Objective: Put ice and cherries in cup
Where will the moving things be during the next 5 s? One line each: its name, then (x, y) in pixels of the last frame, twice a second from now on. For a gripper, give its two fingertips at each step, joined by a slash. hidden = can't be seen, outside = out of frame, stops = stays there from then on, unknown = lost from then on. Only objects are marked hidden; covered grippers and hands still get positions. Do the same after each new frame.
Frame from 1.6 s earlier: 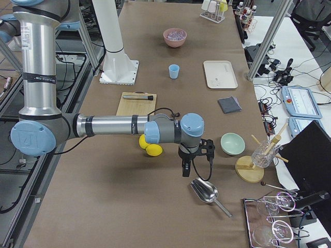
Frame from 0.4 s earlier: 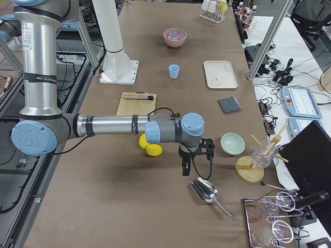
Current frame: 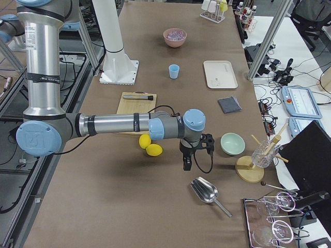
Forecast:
robot's left gripper: outside outside/(189, 2) (187, 13)/(187, 17) (180, 23)/(177, 26) (176, 27)/(170, 30) (178, 27)/(171, 31) (177, 29)/(169, 33) stops

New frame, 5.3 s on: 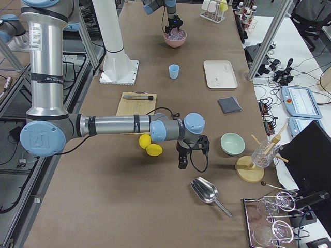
clear ice cube: (173, 35) (173, 35) (173, 35) (174, 35) (177, 36) (179, 36) (180, 42) (178, 51) (177, 59) (174, 63) (173, 67)
robot's left gripper: (178, 31)/(170, 36) (179, 32)/(171, 36) (178, 33)/(173, 36) (177, 32)/(174, 34) (179, 30)/(176, 31) (180, 34)/(178, 36) (183, 43)/(184, 45) (181, 53)/(184, 54) (173, 62)/(176, 62) (170, 67)/(173, 67) (171, 67)/(174, 68)

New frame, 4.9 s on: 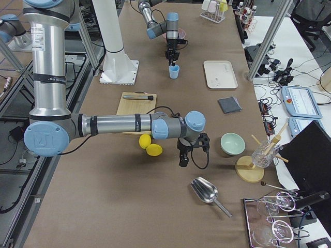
robot's left gripper: (171, 67)/(174, 67) (171, 67)/(175, 68) (175, 60)/(180, 63) (180, 42)/(180, 47) (179, 31)/(176, 36) (180, 33)/(176, 38) (180, 35)/(177, 40) (179, 37)/(176, 41) (179, 38)/(175, 42) stops

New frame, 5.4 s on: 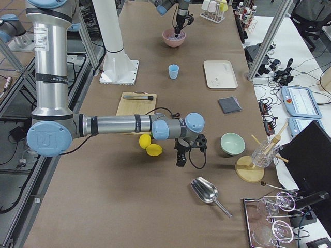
clear ice cube: (176, 37) (180, 34) (178, 42) (175, 53) (172, 63) hidden hidden hidden hidden hidden hidden
robot's left gripper: (178, 36)/(176, 38) (180, 33)/(179, 34) (185, 39)/(186, 41) (176, 54)/(177, 55) (172, 63)/(173, 65) (170, 65)/(171, 67) (169, 63)/(172, 67) (178, 55)/(181, 60) (186, 36)/(186, 42) (184, 26)/(182, 32) (180, 27)/(178, 33)

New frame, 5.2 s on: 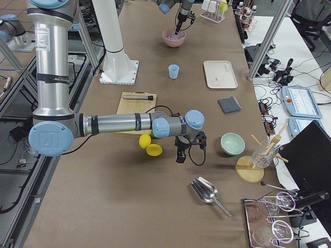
robot's left gripper: (178, 29)/(176, 35) (173, 30)/(172, 36) (170, 34)/(171, 40) (169, 35)/(170, 41) (168, 37)/(170, 42) (168, 39)/(169, 43) (166, 40)/(168, 43) (167, 41)/(167, 42) (168, 40)/(168, 40) (171, 40)/(172, 41) (173, 38)/(174, 42)

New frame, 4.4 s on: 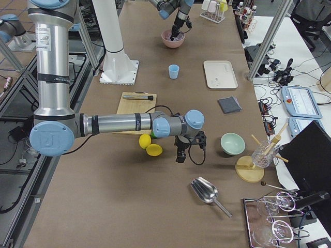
clear ice cube: (175, 39) (175, 40) (175, 40) (175, 40) (175, 40) (176, 37) (179, 36) (185, 41) (185, 48) (181, 58) (178, 65)
robot's left gripper: (171, 40)/(172, 41) (173, 38)/(174, 42) (175, 38)/(175, 43) (175, 39)/(176, 42) (175, 40)/(175, 41) (174, 38)/(174, 39) (180, 33)/(180, 34) (186, 37)/(186, 38) (187, 51)/(188, 52) (182, 58)/(183, 60) (178, 65)/(179, 66)

